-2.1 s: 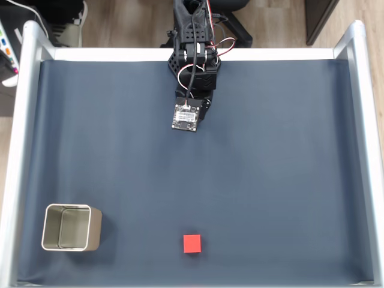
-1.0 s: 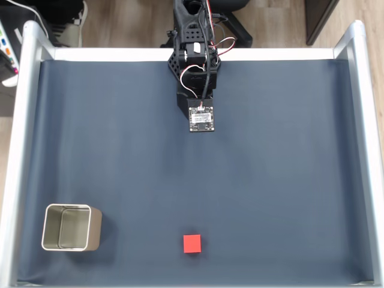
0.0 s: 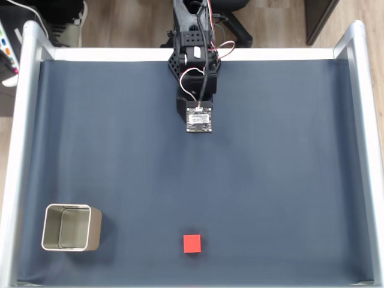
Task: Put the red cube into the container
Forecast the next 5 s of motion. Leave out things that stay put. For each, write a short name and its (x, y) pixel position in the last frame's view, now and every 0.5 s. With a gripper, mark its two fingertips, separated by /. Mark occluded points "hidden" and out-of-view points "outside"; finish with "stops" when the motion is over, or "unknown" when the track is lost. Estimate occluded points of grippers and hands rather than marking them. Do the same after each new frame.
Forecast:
red cube: (192, 244) (192, 244) (192, 244) (192, 244) (192, 244) (192, 244) (192, 244) (191, 244) (189, 241) (186, 234) (139, 215)
gripper: (192, 128)/(192, 128) (193, 159)/(193, 159) (195, 182)/(195, 182) (182, 205)/(201, 206) (176, 227)/(203, 227) (176, 237)/(204, 237) (176, 239)/(204, 239) (180, 244)/(200, 243) (181, 243)/(192, 242) (182, 235)/(193, 236) (132, 214)/(144, 217)

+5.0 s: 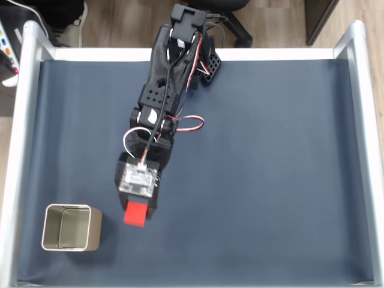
red cube: (136, 214) (79, 205) (62, 219) (63, 226) (61, 228) (62, 229) (81, 234) (84, 233) stops
gripper: (126, 211)/(138, 215) (74, 200)/(86, 206) (60, 215)/(71, 222) (60, 221)/(71, 228) (58, 224)/(69, 230) (57, 225)/(69, 234) (59, 224)/(75, 235) (61, 224)/(72, 231) (80, 229)/(80, 229) (175, 209)/(175, 209) (198, 170)/(198, 170)

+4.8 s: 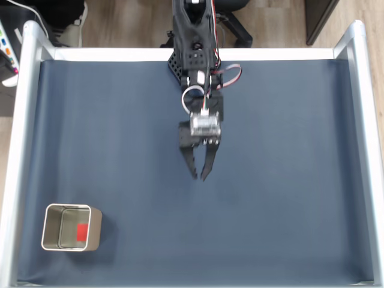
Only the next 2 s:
gripper: (197, 186)/(197, 186) (195, 161)/(195, 161) (194, 147)/(194, 147) (193, 131)/(193, 131) (192, 122)/(192, 122)

